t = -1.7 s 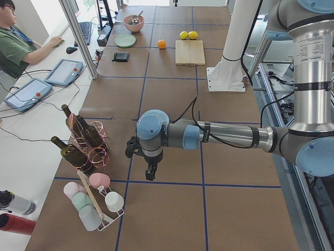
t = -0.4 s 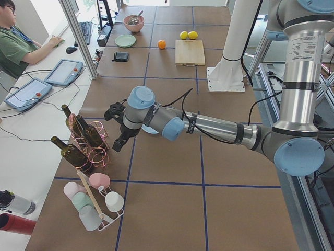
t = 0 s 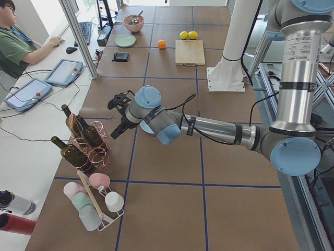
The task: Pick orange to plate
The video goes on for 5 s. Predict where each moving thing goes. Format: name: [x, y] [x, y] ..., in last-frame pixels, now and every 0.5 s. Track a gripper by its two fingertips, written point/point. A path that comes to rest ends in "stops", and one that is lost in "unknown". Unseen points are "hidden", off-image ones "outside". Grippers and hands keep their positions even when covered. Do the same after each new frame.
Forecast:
light blue plate: [154, 122] [154, 122] [154, 122] [154, 121] [154, 121] [155, 111] [155, 95] [156, 80] [157, 77] stops
left gripper: [112, 139]/[114, 136] [134, 137]/[135, 135] [145, 136]/[146, 134] [150, 136]/[151, 134] [154, 135]/[155, 133] [156, 124]/[157, 122] [157, 107]/[158, 105] [158, 89]/[159, 88] [154, 88]/[155, 86] [148, 90]/[149, 88] [142, 93]/[143, 91]

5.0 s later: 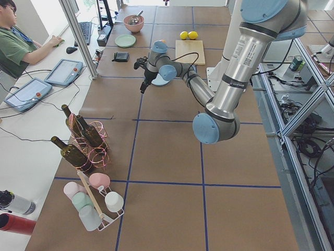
orange: [162, 44] [162, 44] [162, 44] [162, 44] [162, 44] [162, 44] [162, 44] [162, 44] [162, 44] [160, 54] [159, 65]
left gripper: [141, 93]/[142, 91] [125, 127]/[127, 125] [128, 155]/[130, 152] [145, 179]/[147, 175] [147, 183]/[149, 180] [147, 183]/[149, 180] [147, 183]/[148, 180] stops
right gripper: [166, 6]/[166, 4] [166, 6]/[167, 5] [165, 9]/[165, 7] [162, 13]/[162, 11] [159, 25]/[159, 23] [156, 38]/[157, 36] [159, 44]/[160, 42] [161, 45]/[161, 43] [162, 47]/[162, 44] [160, 57]/[160, 54] [158, 68]/[158, 64]

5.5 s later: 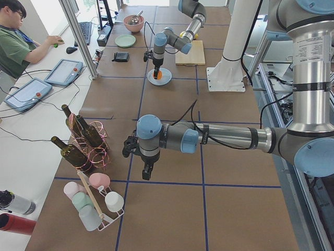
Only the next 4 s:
right gripper: [156, 78]/[157, 74] [155, 78]/[156, 74] [153, 58]/[155, 55] [152, 35]/[153, 32] [151, 11]/[151, 9] outside outside outside [169, 2]/[169, 1]

